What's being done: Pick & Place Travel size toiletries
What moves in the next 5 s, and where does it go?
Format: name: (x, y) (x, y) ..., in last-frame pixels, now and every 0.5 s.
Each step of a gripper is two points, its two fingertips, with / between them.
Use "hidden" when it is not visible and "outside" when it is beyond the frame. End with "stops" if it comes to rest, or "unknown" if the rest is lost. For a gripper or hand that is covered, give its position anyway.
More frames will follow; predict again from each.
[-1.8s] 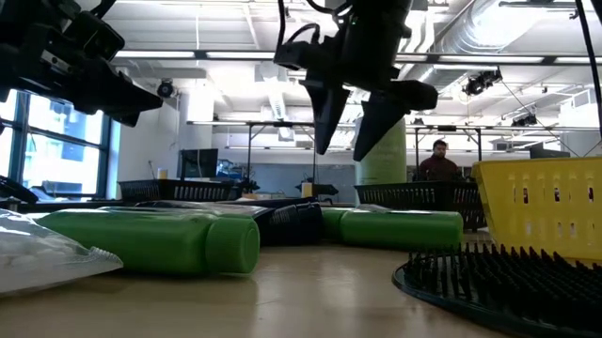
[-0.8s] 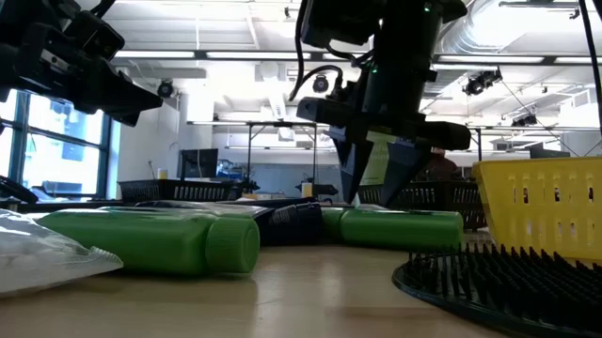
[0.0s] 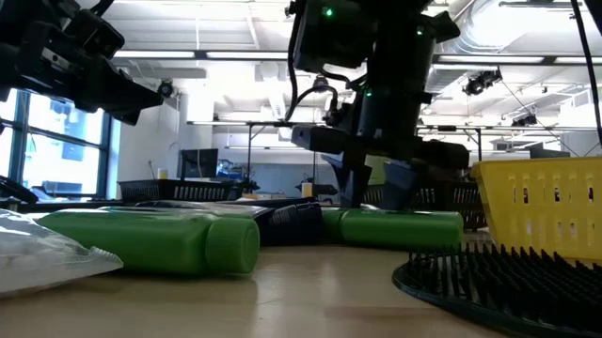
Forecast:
flat black packet: (384, 218) (384, 218) (380, 196) (376, 172) (392, 123) (446, 26) (536, 6) (568, 86) (579, 150) (585, 196) (584, 219)
robot's right gripper: (350, 226)/(380, 227) (353, 226)/(375, 227) (353, 226)/(372, 226) (350, 212)/(367, 213) (342, 114)/(357, 122) (395, 19)/(405, 38) outside/(480, 18) (518, 94)/(520, 108) (548, 170)/(547, 177) (550, 187)/(547, 194) (566, 191)/(560, 200)

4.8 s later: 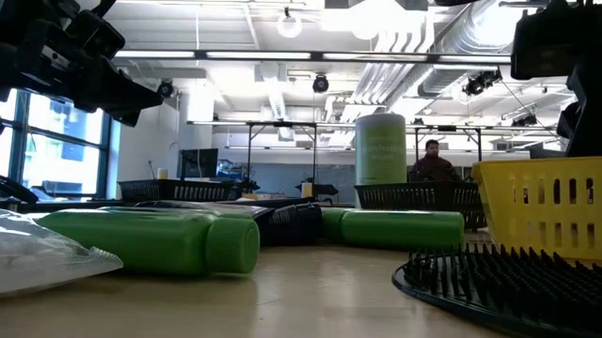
flat black packet: (585, 212) (582, 233) stops
robot's left gripper: (160, 99)/(160, 99) (160, 99)/(160, 99) (160, 99)/(160, 99) (160, 99)/(160, 99) (162, 101)/(162, 101) (162, 100)/(162, 100) (162, 101)/(162, 101) (162, 99)/(162, 99) (163, 98)/(163, 98) (166, 84)/(166, 84) (167, 76)/(167, 76)
robot's right gripper: (566, 191)/(560, 200) (562, 160)/(555, 173) (512, 53)/(507, 67) (424, 38)/(424, 45) (375, 18)/(378, 23) (340, 59)/(343, 62) (325, 97)/(327, 99) (327, 105)/(329, 107) (331, 90)/(332, 93) (343, 90)/(344, 93) (343, 82)/(343, 86)

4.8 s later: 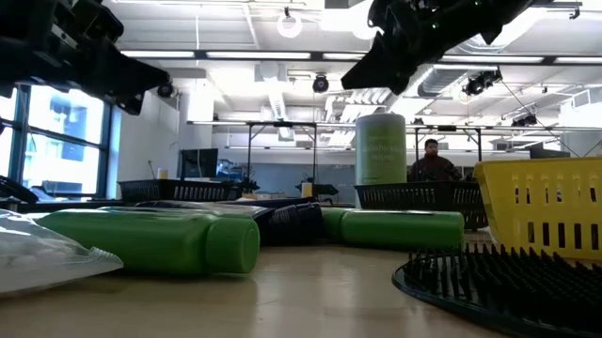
robot's left gripper: (167, 76)/(167, 76) (167, 76)/(167, 76) (166, 75)/(166, 75) (163, 73)/(163, 73) (163, 74)/(163, 74) (163, 73)/(163, 73) (163, 73)/(163, 73) (165, 63)/(165, 63) (175, 95)/(175, 95) (155, 107)/(155, 107) (156, 108)/(156, 108)
robot's right gripper: (342, 83)/(342, 86) (342, 76)/(342, 80) (339, 52)/(339, 57) (345, 49)/(343, 55) (383, 61)/(381, 65) (435, 61)/(433, 66) (464, 63)/(461, 67) (452, 78)/(449, 82) (450, 74)/(448, 79) (449, 76)/(447, 80) (446, 79)/(445, 82)

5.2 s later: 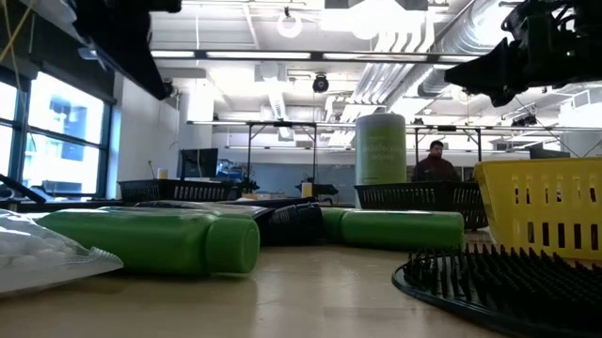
robot's left gripper: (166, 98)/(166, 98) (141, 172)/(141, 172) (124, 199)/(124, 199) (118, 198)/(110, 204) (115, 200)/(107, 206) (116, 202)/(107, 210) (103, 230)/(88, 250) (97, 235)/(89, 245) (89, 239)/(83, 246) (91, 220)/(86, 224) (103, 182)/(103, 182)
robot's right gripper: (445, 74)/(444, 77) (446, 53)/(445, 55) (445, 56)/(445, 58) stops

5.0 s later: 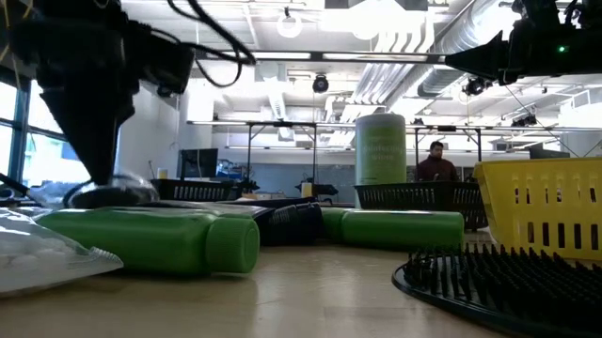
round black item in clear wrapper: (103, 197) (122, 168) (92, 141) (143, 100) (182, 85) (189, 106) (195, 127) (187, 160) (182, 177) hidden hidden
robot's left gripper: (103, 182)/(103, 182) (115, 130)/(115, 130) (90, 94)/(90, 94) (138, 59)/(138, 59) (178, 59)/(179, 59) (195, 61)/(195, 61) (194, 113)/(194, 113) (189, 144)/(189, 144) (182, 165)/(182, 165) (180, 166)/(181, 167) (181, 155)/(188, 158)

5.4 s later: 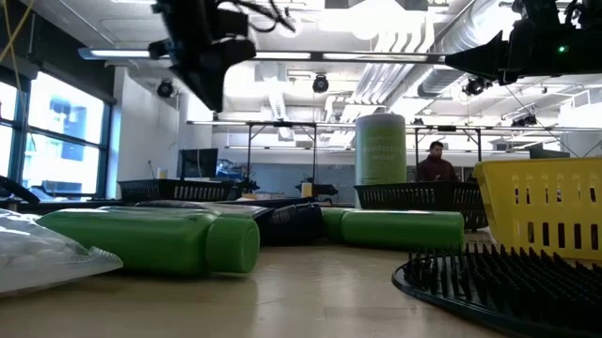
robot's left gripper: (214, 109)/(220, 111) (239, 106)/(245, 107) (243, 119)/(249, 116) (241, 139)/(250, 135) (255, 135)/(257, 134) (252, 179)/(252, 179) (259, 184)/(259, 184) (259, 188)/(259, 188) (283, 186)/(283, 186) (283, 199)/(283, 199) (276, 202)/(290, 203)

